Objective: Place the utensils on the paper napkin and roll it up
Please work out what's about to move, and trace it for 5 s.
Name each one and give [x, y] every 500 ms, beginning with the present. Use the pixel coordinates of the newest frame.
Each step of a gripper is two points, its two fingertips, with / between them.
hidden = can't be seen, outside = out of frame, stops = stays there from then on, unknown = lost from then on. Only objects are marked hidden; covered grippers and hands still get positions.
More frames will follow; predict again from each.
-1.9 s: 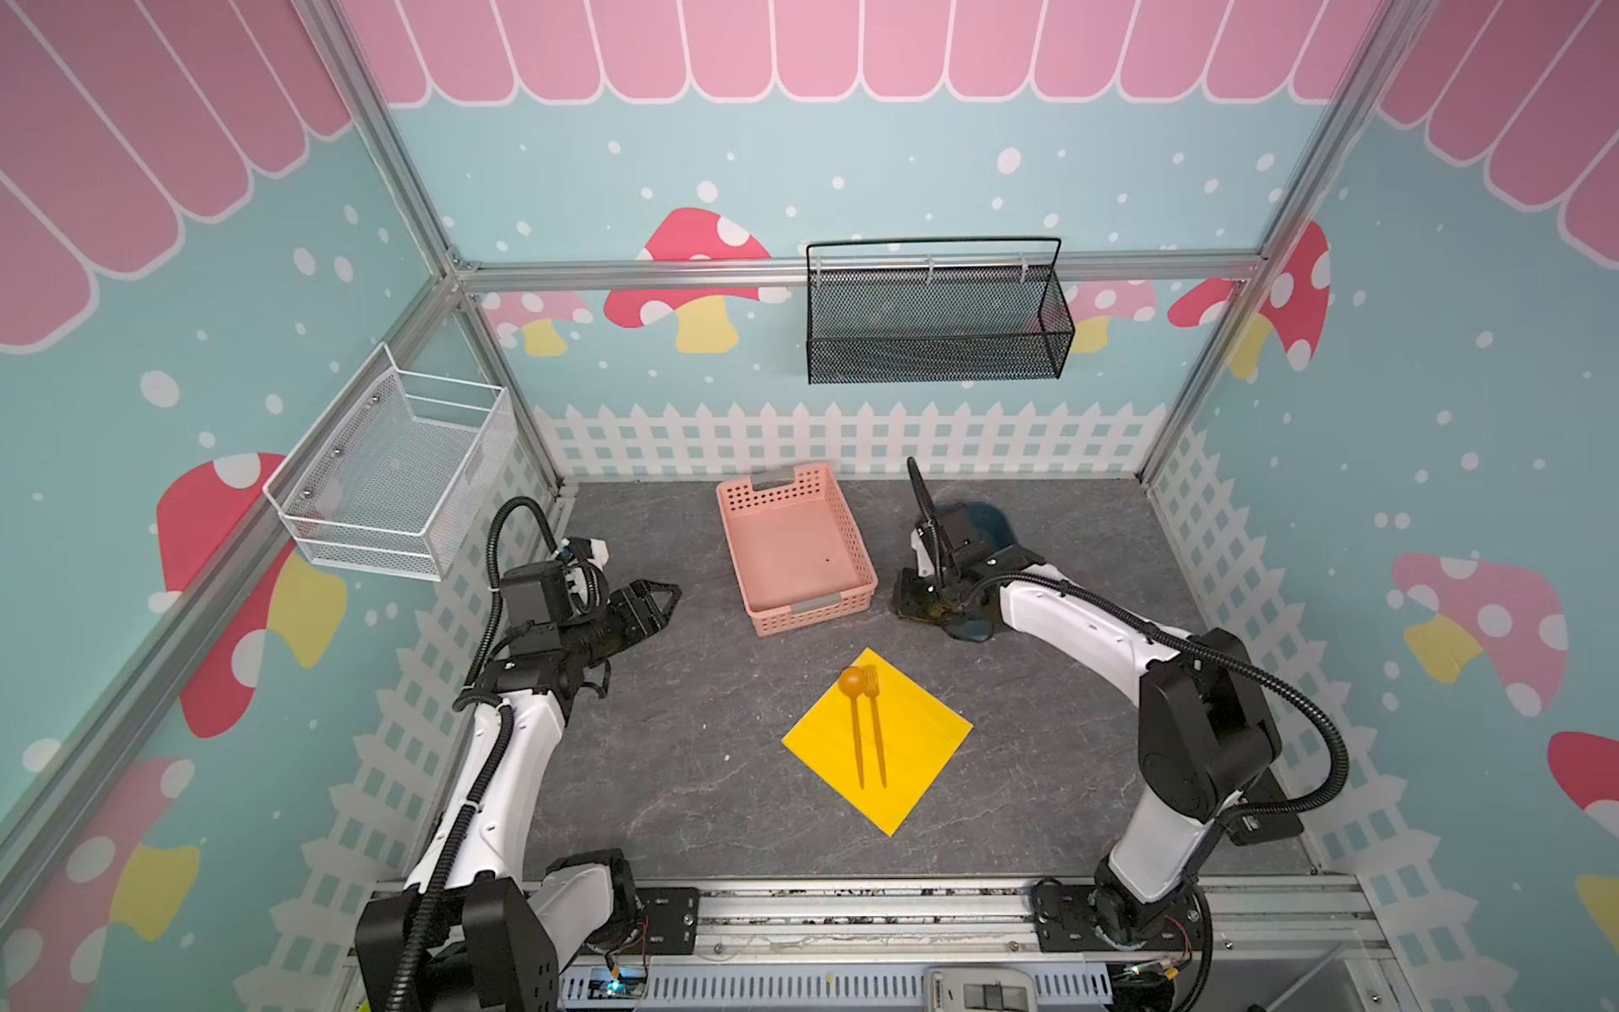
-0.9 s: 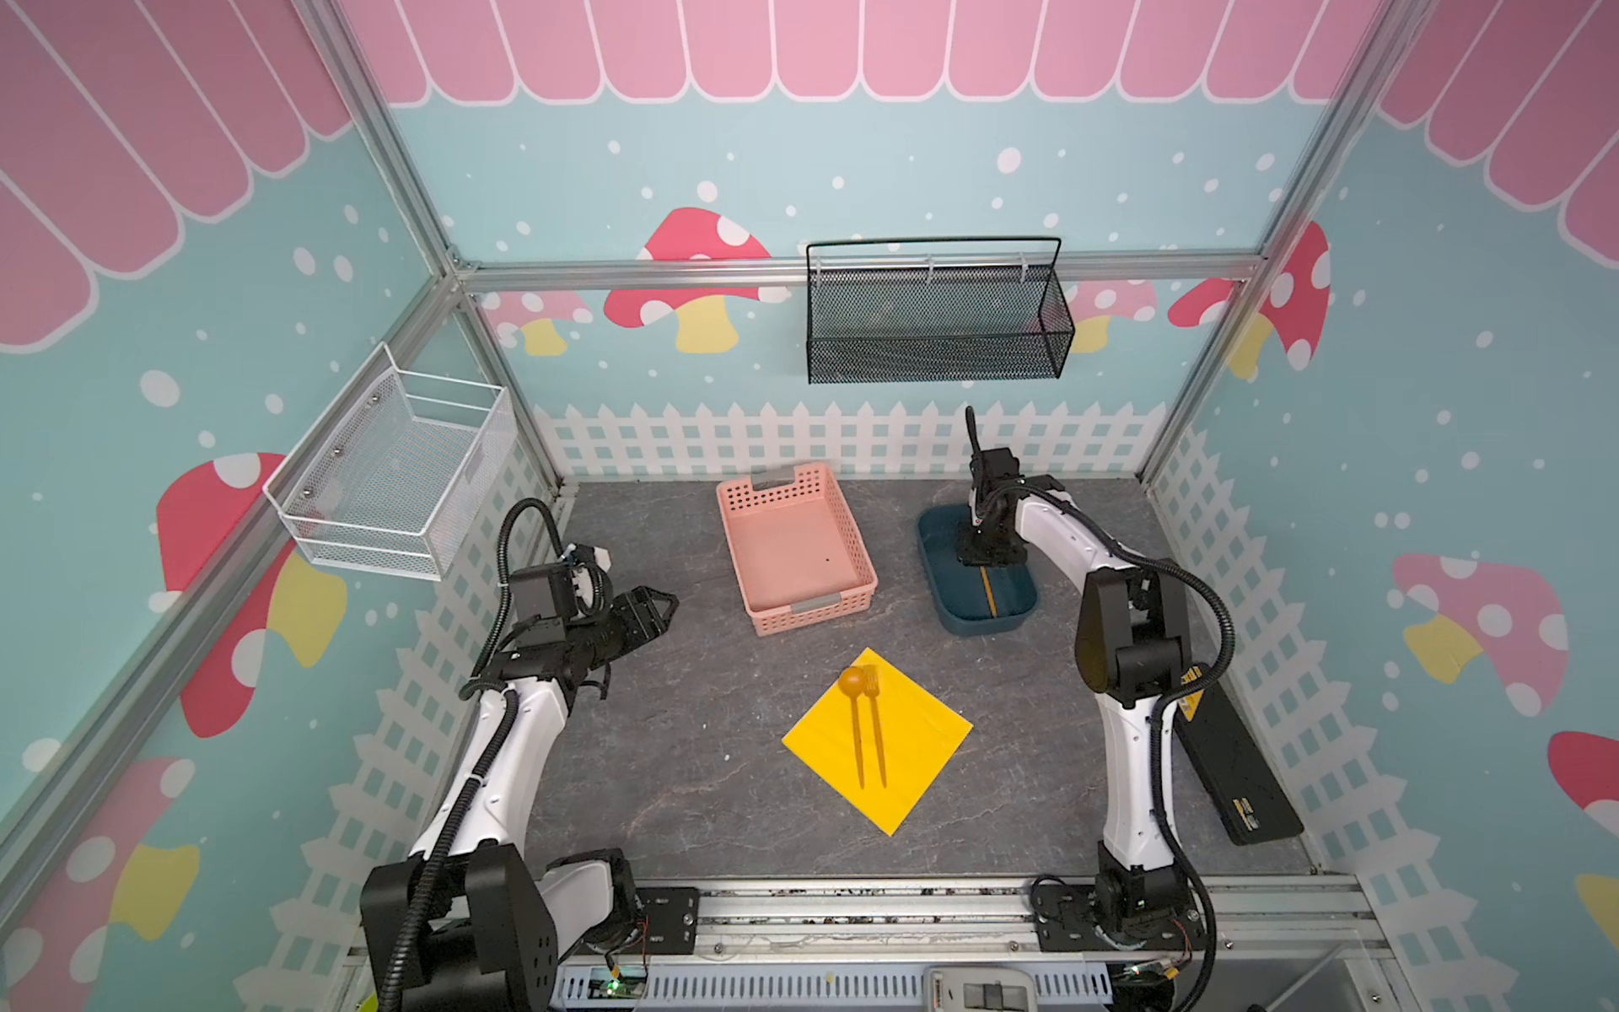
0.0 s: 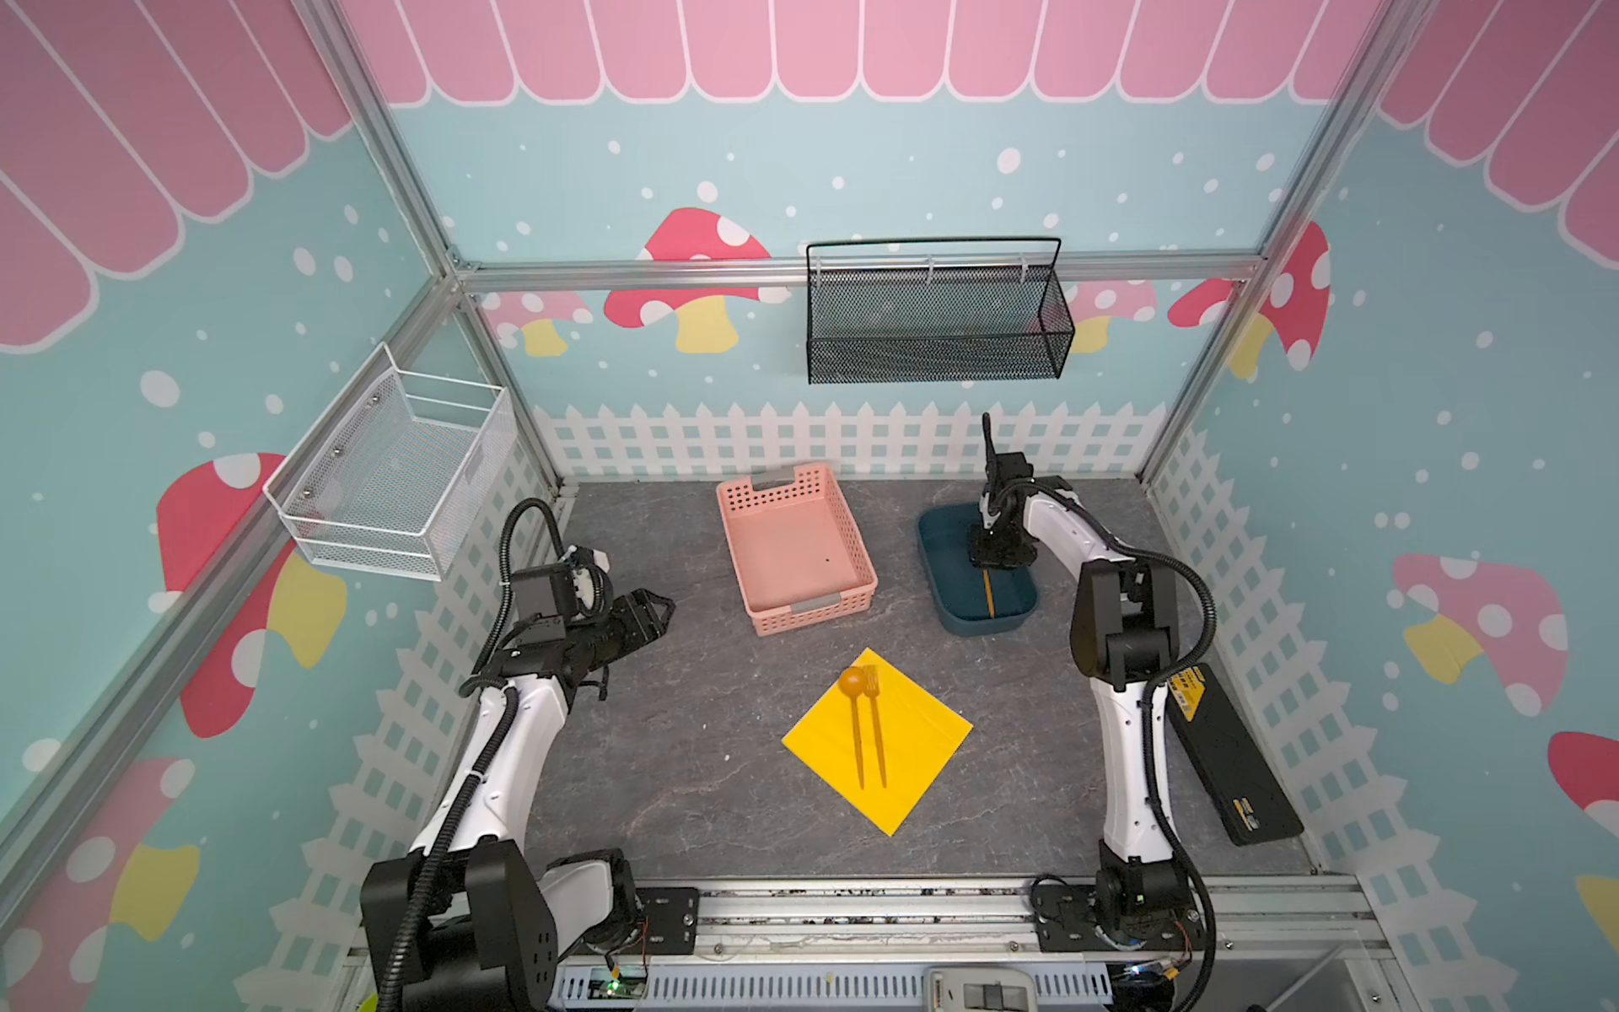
yellow plastic knife: [987, 579] [987, 579] [987, 579] [987, 579] [987, 579] [987, 579] [984, 579] [977, 563] [961, 554] [925, 546] [877, 528]
robot's left gripper: [637, 624]/[670, 606] [636, 625]/[670, 607] [633, 600]/[668, 586] [669, 552]/[704, 549] [669, 573]/[706, 571] [666, 578]/[704, 575] [666, 577]/[703, 574] [671, 580]/[709, 578] [729, 585]/[763, 593] [799, 562]/[826, 579] [831, 544]/[851, 574]
robot's right gripper: [981, 564]/[987, 565] [983, 563]/[984, 563] [995, 526]/[995, 526] [997, 530]/[998, 530] [991, 568]/[999, 571] [979, 580]/[990, 584] [980, 587]/[987, 589] [976, 584]/[977, 584] [972, 552]/[973, 552] [911, 546]/[911, 546] [874, 536]/[874, 536]

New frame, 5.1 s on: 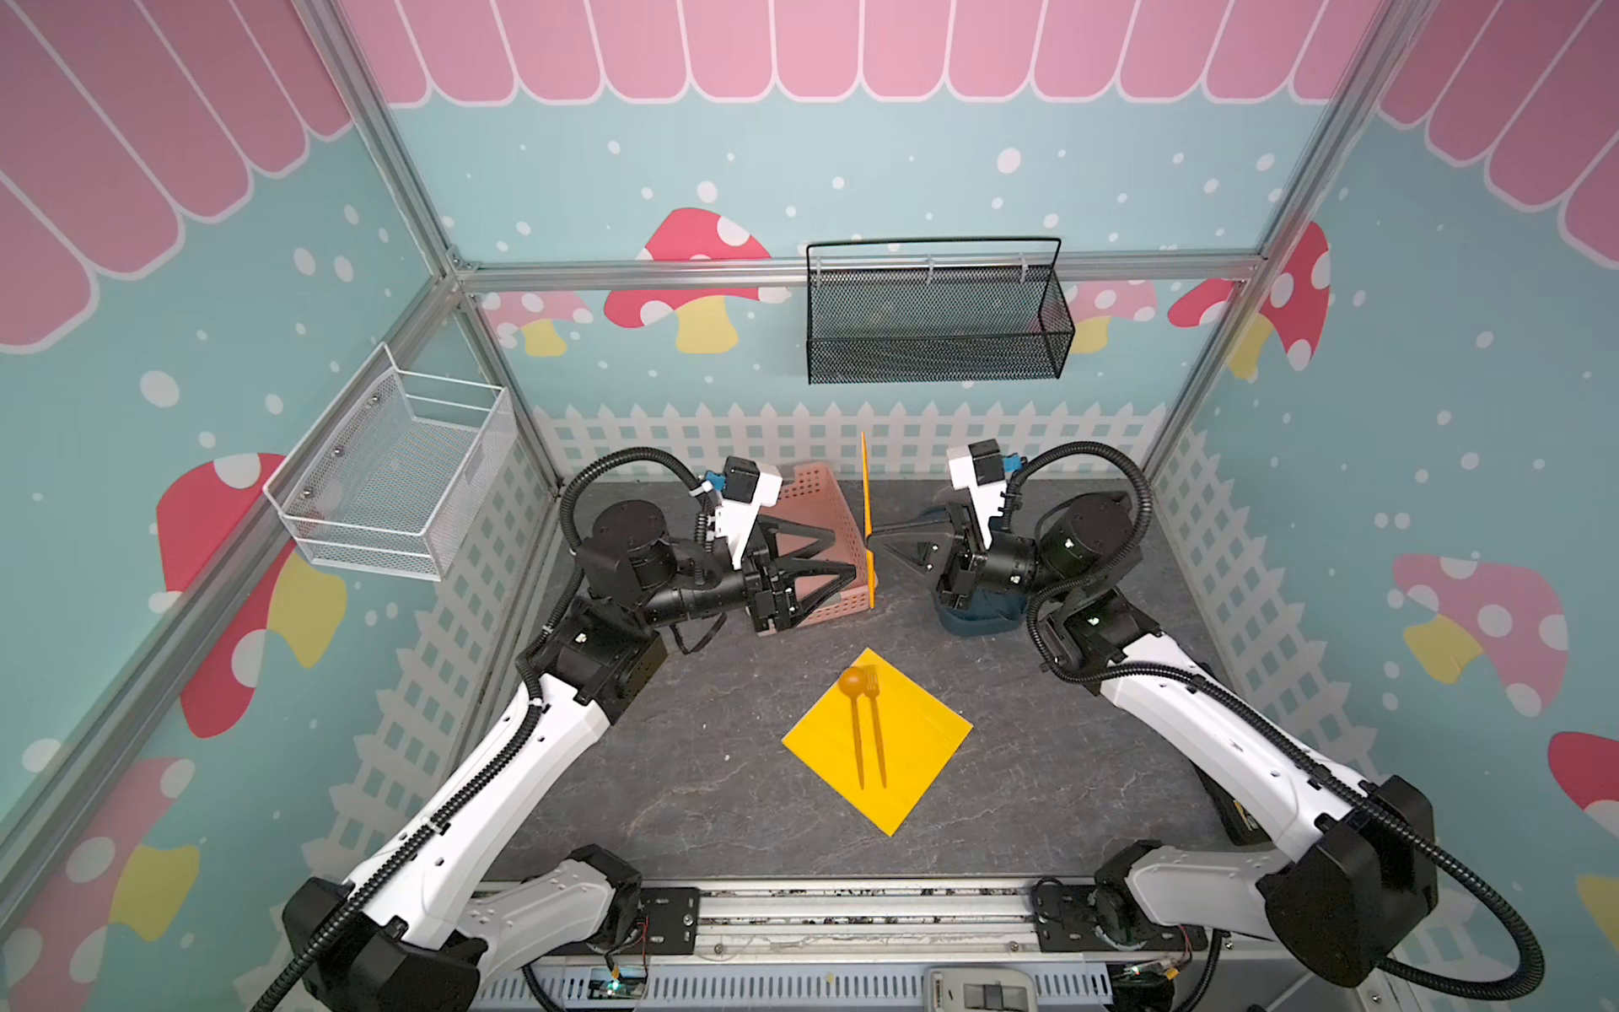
yellow plastic knife: [868, 524] [873, 520] [875, 511] [875, 511] [870, 509] [869, 509] [874, 527] [880, 548] [885, 564] stops
robot's left gripper: [835, 539]/[853, 572] [863, 561]/[873, 594] [875, 572]/[880, 589] [876, 580]/[877, 584] [871, 575]/[872, 577] [867, 570]/[873, 583] [862, 568]/[872, 592] [872, 559]/[879, 587] [881, 569]/[887, 597] stops
robot's right gripper: [871, 540]/[871, 539] [875, 544]/[874, 544] [877, 541]/[876, 541] [873, 545]/[870, 539] [865, 561]/[862, 553] [862, 559]/[861, 557] [864, 565]/[863, 563] [870, 601]/[869, 599] stops

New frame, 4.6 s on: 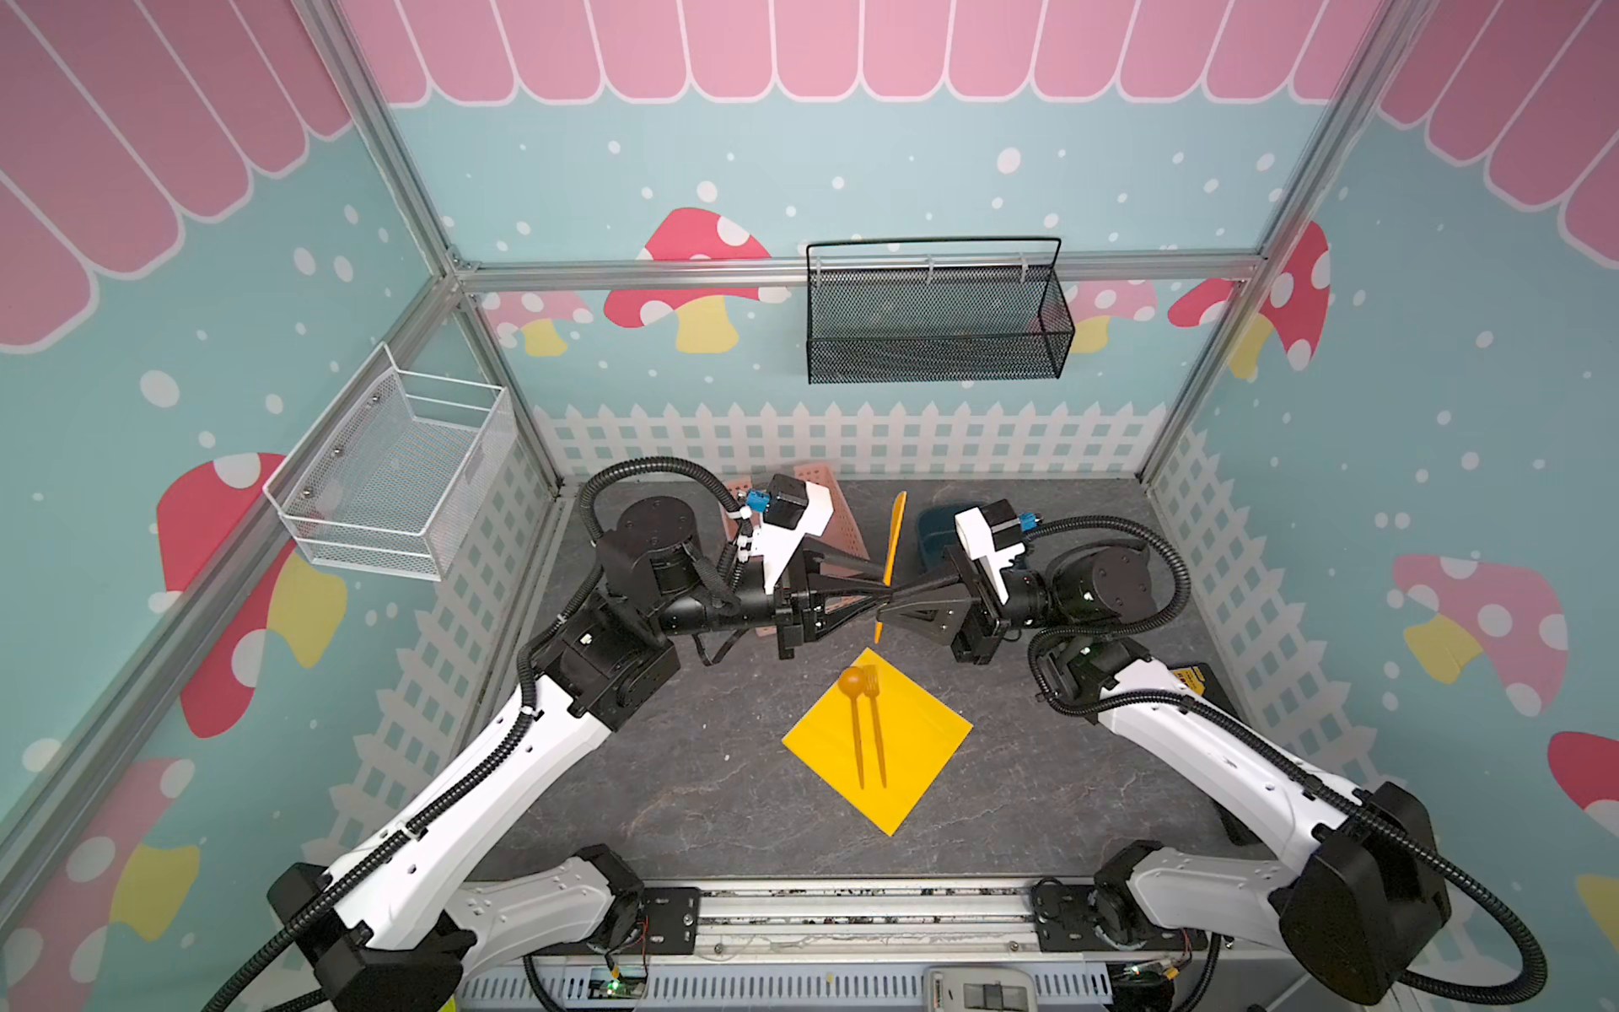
yellow plastic knife: [888, 567] [886, 564] [884, 560] [883, 559] [883, 559] [883, 559] [883, 559] [883, 559] [867, 541] [842, 559] hidden
robot's left gripper: [885, 575]/[890, 594] [886, 576]/[891, 593] [886, 576]/[890, 591] [886, 579]/[890, 592] [885, 576]/[890, 593] [884, 574]/[890, 591] [884, 574]/[889, 590] [885, 580]/[887, 585] [871, 563]/[873, 566] [839, 573]/[840, 574] [858, 646]/[860, 646]
robot's right gripper: [880, 613]/[879, 610] [875, 608]/[874, 605] [874, 607]/[873, 604] [875, 603]/[874, 601] [875, 603]/[874, 601] [875, 603]/[873, 601] [875, 603]/[873, 601] [875, 603]/[873, 601] [881, 606]/[879, 590] [944, 556]/[949, 550] [962, 557]/[968, 551]

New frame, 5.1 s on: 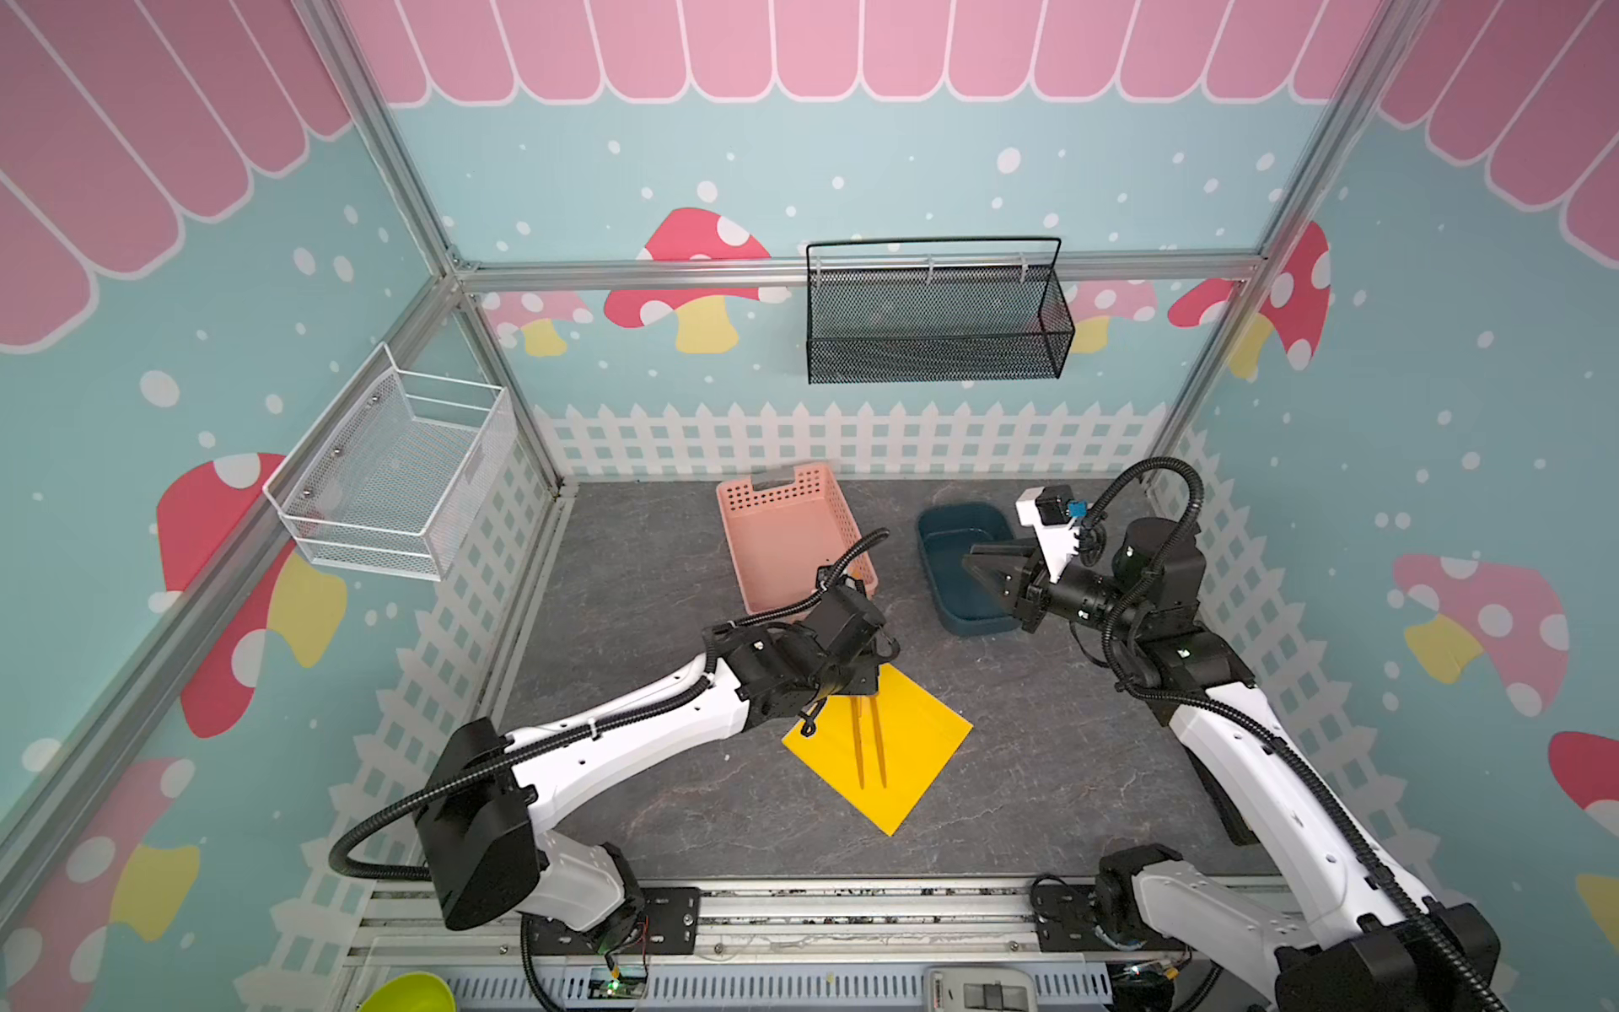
robot's left gripper: [858, 657]/[860, 657] [896, 691]/[898, 691] [901, 713]/[903, 713] [894, 724]/[896, 724] [892, 725]/[894, 725] [891, 733]/[893, 733] [892, 734]/[893, 733] [893, 732]/[896, 731] [889, 732]/[897, 732] [887, 731]/[896, 731] [881, 684]/[891, 683]
robot's right gripper: [964, 558]/[971, 551] [974, 555]/[980, 549] [1005, 549]/[1014, 545] [1018, 551]/[1028, 547] stops

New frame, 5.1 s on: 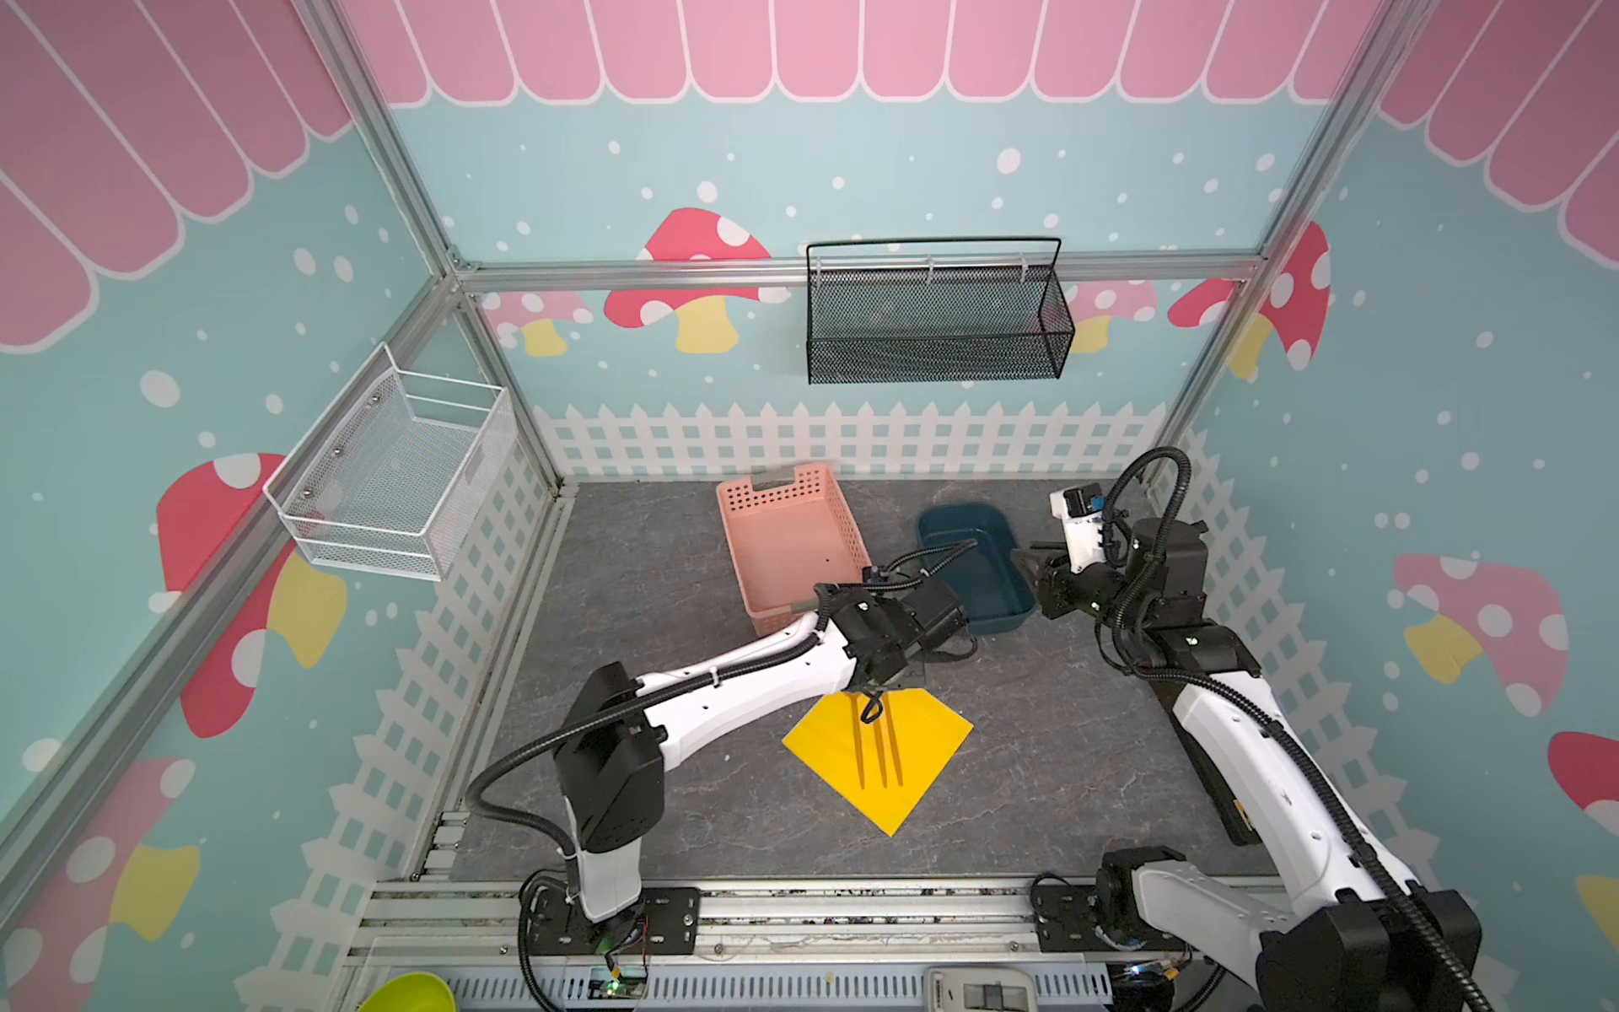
robot's left gripper: [874, 663]/[884, 663] [773, 622]/[783, 621] [702, 613]/[711, 611] [682, 607]/[691, 605] stops
robot's right gripper: [1014, 551]/[1028, 547] [964, 599]/[970, 599] [901, 671]/[909, 672] [885, 690]/[893, 690] [884, 706]/[894, 707] stops

